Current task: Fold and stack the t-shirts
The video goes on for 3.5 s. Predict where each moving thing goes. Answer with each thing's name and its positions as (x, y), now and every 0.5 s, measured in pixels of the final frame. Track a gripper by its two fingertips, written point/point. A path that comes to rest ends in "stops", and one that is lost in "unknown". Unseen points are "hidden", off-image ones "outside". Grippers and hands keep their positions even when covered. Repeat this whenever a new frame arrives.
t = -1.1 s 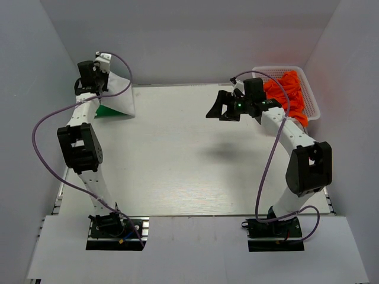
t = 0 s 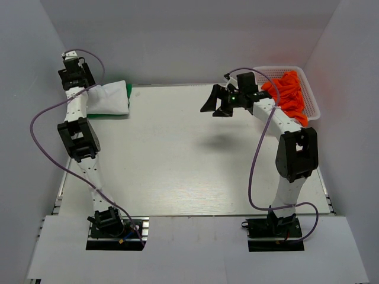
robot's left gripper: (71, 86)/(87, 81) (95, 99)/(110, 93) (97, 91)/(112, 85) (102, 100)/(115, 93) (100, 97)/(111, 91) (95, 82)/(109, 78) (96, 98)/(112, 89) (93, 128)/(110, 117)
robot's right gripper: (201, 110)/(212, 114) (202, 117)/(213, 121) (195, 103)/(207, 105) (193, 111)/(205, 114) (192, 109)/(203, 112) (190, 111)/(202, 113) (208, 120)/(223, 121) (224, 135)/(240, 137)

